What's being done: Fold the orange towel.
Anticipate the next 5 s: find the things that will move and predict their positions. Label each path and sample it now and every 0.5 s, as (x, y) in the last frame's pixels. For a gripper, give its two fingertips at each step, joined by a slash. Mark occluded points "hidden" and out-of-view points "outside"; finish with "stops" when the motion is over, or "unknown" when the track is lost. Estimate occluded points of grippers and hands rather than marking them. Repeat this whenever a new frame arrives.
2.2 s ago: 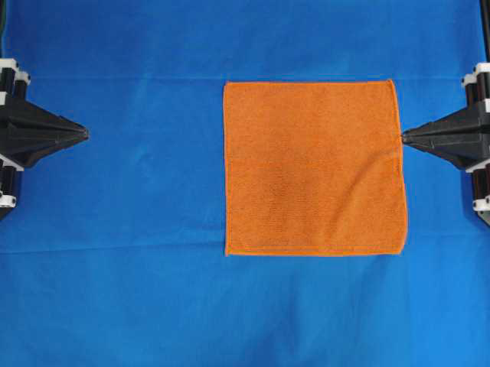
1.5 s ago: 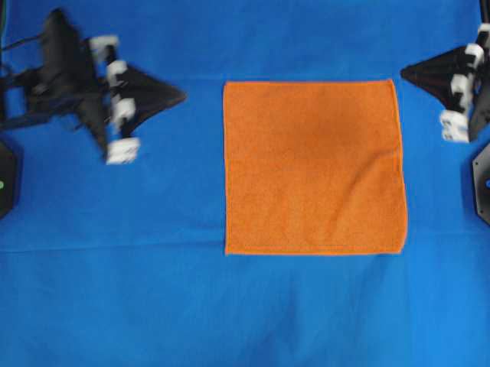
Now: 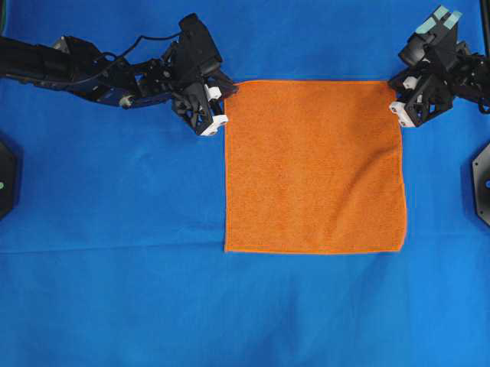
orange towel: (315, 167) (315, 175) (315, 182) (315, 195) (315, 207) stops
robot's left gripper: (236, 88)/(237, 90) (241, 85)/(242, 88) (240, 97)/(242, 100) (232, 176)/(232, 180) (228, 226)/(228, 230) (227, 227)/(227, 231) (230, 214)/(224, 253) (234, 173)/(233, 208) (236, 145)/(239, 177) (228, 145)/(232, 175) (231, 170)/(231, 174)
robot's right gripper: (387, 86)/(396, 76) (391, 81)/(400, 72) (398, 90)/(407, 80) (399, 165)/(403, 153) (409, 232)/(411, 220) (406, 243)/(407, 230) (407, 266)/(411, 227) (388, 215)/(395, 178) (390, 182)/(404, 148) (387, 186)/(400, 153) (391, 181)/(396, 168)

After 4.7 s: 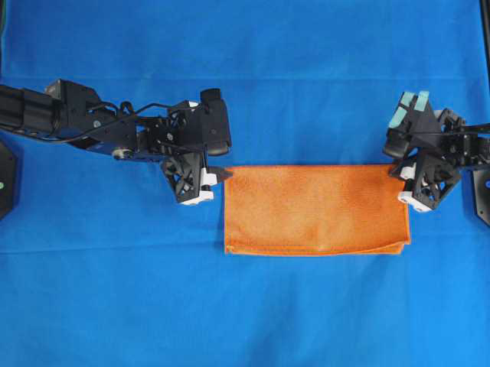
orange towel: (316, 210) (314, 209) (314, 202) (315, 185) (315, 167) (299, 125) (286, 115) (303, 127) (319, 140) (293, 147) (280, 147)
robot's left gripper: (228, 147)/(231, 175) (231, 170)/(231, 174) (231, 159)/(231, 163) (226, 149)/(227, 153) (226, 181)/(226, 186) (255, 191)/(255, 195) (277, 199)/(277, 204) (325, 209)/(324, 214) (321, 217)/(320, 221) (254, 224)/(253, 229) (252, 225)/(252, 230)
robot's right gripper: (388, 184)/(399, 156) (391, 181)/(395, 168) (389, 172)/(394, 158) (399, 162)/(404, 147) (381, 115)/(388, 101) (325, 51)/(333, 37) (288, 31)/(296, 16) (318, 41)/(326, 26) (321, 50)/(328, 35) (263, 57)/(268, 42) (256, 57)/(261, 42)

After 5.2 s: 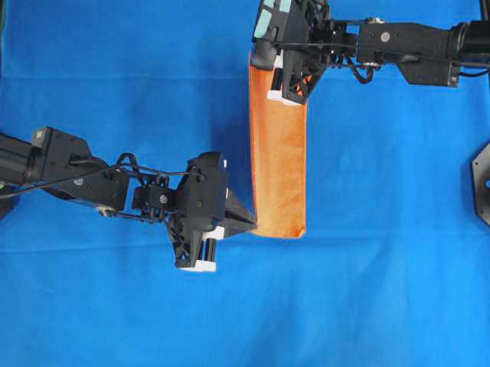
orange towel: (279, 147) (270, 147) (261, 149) (260, 149) (260, 149) (260, 149) (260, 149) (260, 149) (259, 147) (261, 141) (261, 147)
robot's left gripper: (256, 225)/(255, 230) (258, 201)/(253, 246) (222, 191)/(216, 238) (194, 124)/(196, 171) (181, 107)/(186, 153) (204, 84)/(212, 130) (226, 42)/(241, 80) (227, 47)/(242, 78) (234, 63)/(236, 67) (237, 58)/(238, 62) (234, 65)/(235, 69)
robot's right gripper: (253, 57)/(257, 41) (250, 67)/(259, 25) (280, 72)/(291, 29) (327, 113)/(338, 68) (341, 139)/(349, 97) (329, 105)/(344, 65) (295, 76)/(311, 40) (292, 85)/(307, 53) (296, 77)/(302, 64) (297, 70)/(303, 57) (296, 71)/(302, 58)

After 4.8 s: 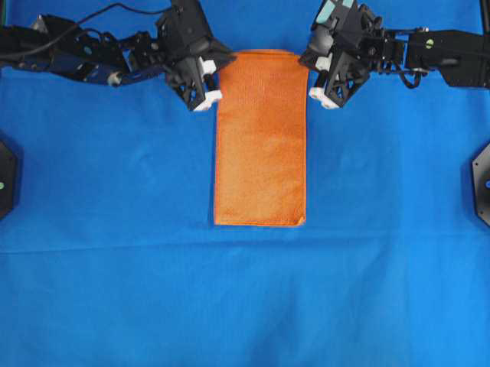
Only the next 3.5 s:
orange towel: (261, 139) (260, 160) (260, 178) (260, 180) stops
robot's left gripper: (235, 54)/(236, 59) (232, 96)/(233, 100) (228, 175)/(228, 180) (226, 207)/(226, 211) (227, 200)/(224, 232) (210, 184)/(206, 225) (145, 162)/(139, 207) (90, 141)/(84, 186)
robot's right gripper: (297, 66)/(303, 53) (299, 101)/(303, 87) (304, 170)/(306, 154) (303, 201)/(305, 186) (293, 221)/(299, 182) (303, 219)/(307, 173) (369, 190)/(372, 139) (410, 183)/(411, 134)

